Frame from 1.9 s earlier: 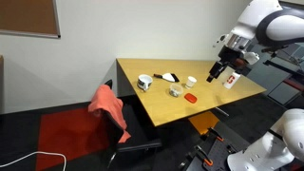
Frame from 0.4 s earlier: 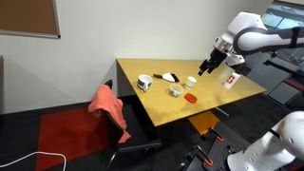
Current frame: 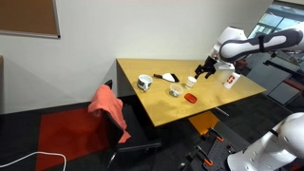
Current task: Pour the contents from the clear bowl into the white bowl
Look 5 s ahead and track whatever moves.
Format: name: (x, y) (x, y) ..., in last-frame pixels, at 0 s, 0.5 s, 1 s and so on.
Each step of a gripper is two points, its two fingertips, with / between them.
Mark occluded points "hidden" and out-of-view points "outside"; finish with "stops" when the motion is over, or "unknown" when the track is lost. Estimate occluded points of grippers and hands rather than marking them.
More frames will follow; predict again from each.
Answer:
clear plastic bowl: (176, 90) (176, 90) (176, 90) (176, 90) (176, 90) (176, 90) (176, 90) (176, 90) (175, 89) (177, 86) (184, 78)
gripper: (205, 78)/(196, 78) (205, 82)/(196, 81) (202, 81)/(192, 79) (195, 83)/(186, 81) (192, 86)/(183, 84) (190, 87)/(181, 84) (188, 90)/(179, 87) (185, 91)/(178, 89) (182, 91)/(180, 91) (184, 87)/(182, 87) (191, 79)/(190, 78)

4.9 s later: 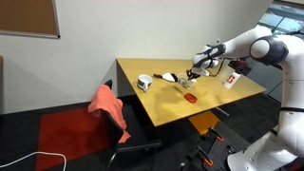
clear plastic bowl: (183, 79) (191, 75) (200, 72) (203, 71) (204, 71) (204, 72) (203, 72) (202, 71) (200, 73) (198, 75) (196, 75)
gripper: (190, 80)/(189, 79) (200, 74)/(199, 73) (209, 71)/(207, 71) (212, 71)/(211, 70) (212, 71)/(211, 71) (212, 71)/(211, 71) (211, 71)/(210, 71) (209, 70)/(208, 70) (209, 71)/(208, 71) (208, 71)/(207, 71) (206, 71)/(205, 71)

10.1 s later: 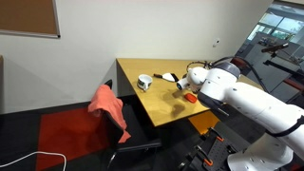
clear plastic bowl: hidden hidden hidden hidden (188, 68) (183, 73) (181, 79) (178, 82) (176, 84) (174, 84) (173, 85)
gripper: (206, 69)/(205, 70) (207, 67)/(206, 67) (208, 64)/(207, 65) (203, 65)/(202, 66) (197, 67)/(195, 67) (190, 72)/(189, 72) (185, 78)/(184, 78) (185, 80)/(184, 80) (182, 83)/(181, 83) (179, 84)/(178, 84) (178, 84)/(177, 84)

